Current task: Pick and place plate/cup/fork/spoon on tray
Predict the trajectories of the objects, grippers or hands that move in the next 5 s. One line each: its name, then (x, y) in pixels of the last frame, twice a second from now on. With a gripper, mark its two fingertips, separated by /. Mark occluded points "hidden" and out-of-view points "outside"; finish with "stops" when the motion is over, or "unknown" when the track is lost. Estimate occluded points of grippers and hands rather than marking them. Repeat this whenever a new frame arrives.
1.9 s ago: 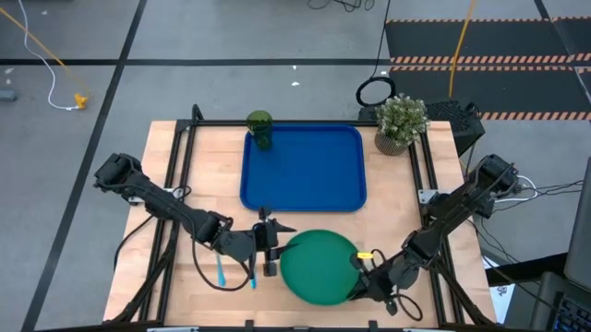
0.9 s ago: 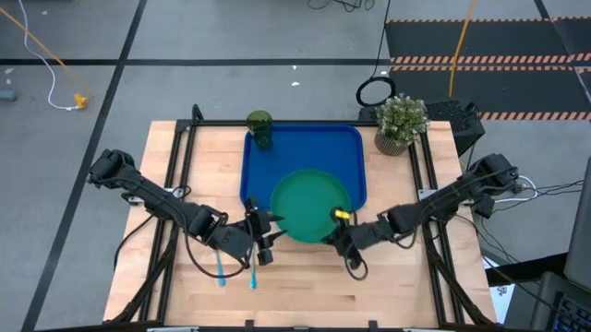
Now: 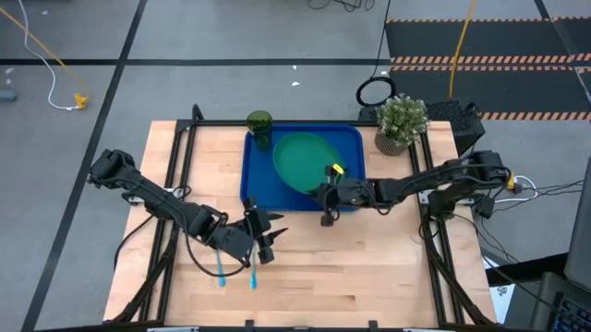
robot's left gripper: (284, 217)/(288, 228) (284, 208)/(288, 219) (282, 207)/(287, 218) (283, 206)/(287, 218) (283, 204)/(288, 215) (287, 204)/(291, 216) (285, 214)/(290, 225) (279, 234)/(283, 245) (251, 244)/(258, 250) (247, 253)/(255, 258) (248, 247)/(257, 251)
robot's right gripper: (304, 194)/(304, 194) (299, 191)/(299, 191) (299, 193)/(299, 192) (299, 196)/(299, 196) (298, 199)/(298, 198) (298, 201)/(298, 196) (305, 210)/(305, 199) (322, 213)/(324, 202) (324, 226)/(326, 215) stops

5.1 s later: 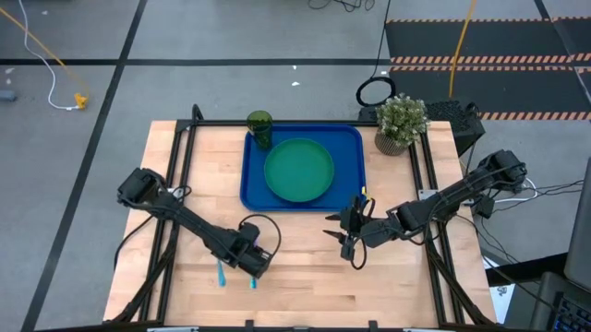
fork with blue handle: (253, 257) (252, 256) (252, 255) (256, 256) (272, 248) (286, 235) (293, 218) (296, 205) (301, 201) (305, 200) (306, 203)
robot's left gripper: (248, 248)/(256, 252) (252, 247)/(261, 251) (254, 247)/(257, 250) (259, 250)/(260, 251) (277, 241)/(278, 241) (293, 227)/(293, 228) (297, 208)/(297, 208) (300, 198)/(300, 198) (305, 193)/(306, 193) (309, 193)/(310, 194) (310, 196)/(312, 198)
robot's right gripper: (324, 229)/(326, 218) (324, 230)/(326, 219) (323, 232)/(325, 220) (322, 233)/(324, 221) (318, 231)/(321, 219) (307, 236)/(309, 224) (301, 236)/(303, 224) (298, 220)/(301, 208) (297, 214)/(299, 204) (297, 215)/(299, 205) (299, 209)/(299, 208)

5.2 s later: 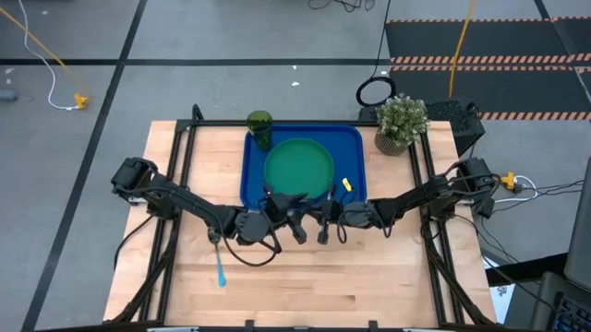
fork with blue handle: (307, 205) (316, 204) (336, 193) (341, 203) (341, 203) (341, 203) (342, 200) (336, 195) (323, 185) (330, 186) (330, 186)
robot's left gripper: (308, 194)/(313, 201) (302, 197)/(310, 210) (311, 205)/(316, 220) (316, 206)/(322, 225) (327, 201)/(334, 219) (333, 206)/(336, 217) (336, 211)/(336, 212) (332, 204)/(332, 205) (316, 194)/(316, 194) (324, 197)/(324, 197) (323, 197)/(324, 197)
robot's right gripper: (301, 208)/(301, 208) (313, 201)/(313, 201) (329, 195)/(329, 195) (330, 209)/(330, 209) (330, 209)/(330, 209) (330, 209)/(330, 209) (330, 209)/(330, 209) (330, 201)/(331, 197) (335, 193)/(340, 178) (335, 187)/(342, 174) (335, 184)/(339, 179)

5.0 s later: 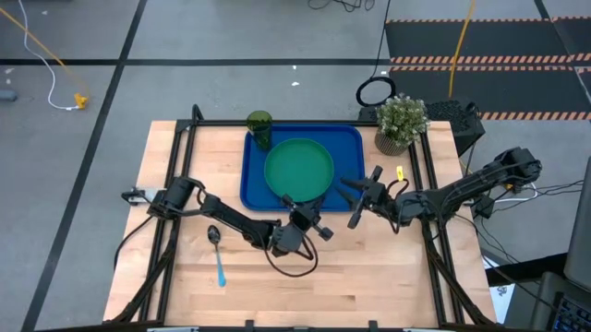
fork with blue handle: (330, 186) (330, 187) (330, 187) (338, 184) (339, 182) (345, 175) (342, 176) (344, 171) stops
robot's left gripper: (323, 197)/(324, 197) (323, 197)/(324, 197) (325, 196)/(330, 201) (314, 191)/(320, 199) (298, 192)/(303, 199) (298, 198)/(303, 205) stops
robot's right gripper: (335, 184)/(339, 179) (336, 181)/(336, 181) (336, 182)/(336, 182) (341, 178)/(341, 178) (340, 175)/(340, 175) (345, 168)/(345, 168) (338, 174)/(338, 174) (342, 166)/(342, 166) (340, 162)/(340, 162) stops

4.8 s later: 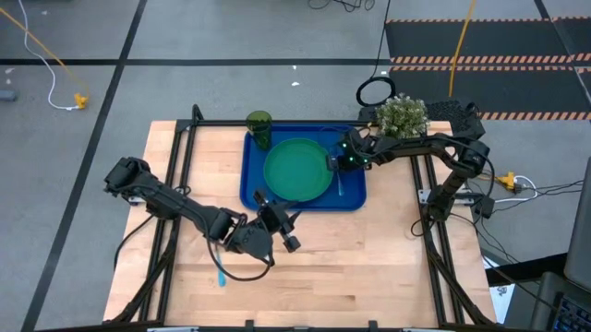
robot's left gripper: (299, 200)/(304, 207) (300, 200)/(304, 207) (300, 207)/(304, 214) (296, 219)/(300, 227) (291, 219)/(295, 226) (281, 219)/(285, 225) (281, 217)/(285, 223) (281, 215)/(285, 221) (281, 216)/(285, 222) (270, 218)/(275, 223) (236, 244)/(242, 245)
robot's right gripper: (336, 166)/(337, 166) (335, 164)/(340, 164) (340, 163)/(347, 162) (348, 179)/(353, 174) (343, 184)/(345, 179) (345, 183)/(345, 183) (341, 185)/(341, 185) (340, 185)/(340, 185) (339, 184)/(339, 184) (343, 177)/(343, 177) (346, 178)/(346, 178)

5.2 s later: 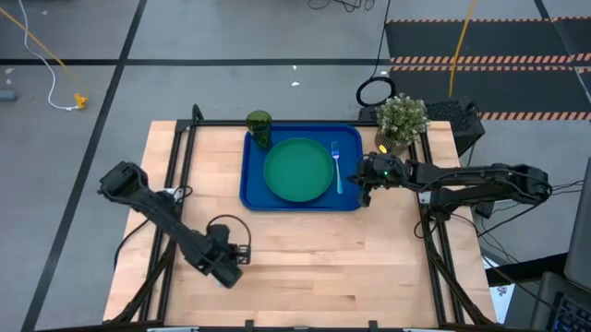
spoon with blue handle: (218, 255) (218, 255) (217, 255) (215, 254) (244, 236) (277, 217) (310, 198) (319, 192) (322, 193) (328, 196) (334, 198)
robot's left gripper: (227, 252)/(233, 252) (210, 250)/(217, 250) (210, 248)/(217, 247) (217, 243)/(217, 243) (246, 230)/(246, 230) (279, 198)/(280, 199) (316, 186)/(316, 187) (322, 186)/(322, 187) (324, 187)/(325, 188) (329, 193)/(332, 197) (317, 199)/(323, 209)
robot's right gripper: (346, 178)/(346, 178) (346, 181)/(346, 181) (346, 181)/(346, 181) (346, 181)/(346, 181) (335, 184)/(335, 184) (330, 199)/(330, 194) (322, 207)/(322, 195) (316, 213)/(316, 202) (314, 209)/(315, 200) (316, 209)/(316, 208) (330, 211)/(330, 210)

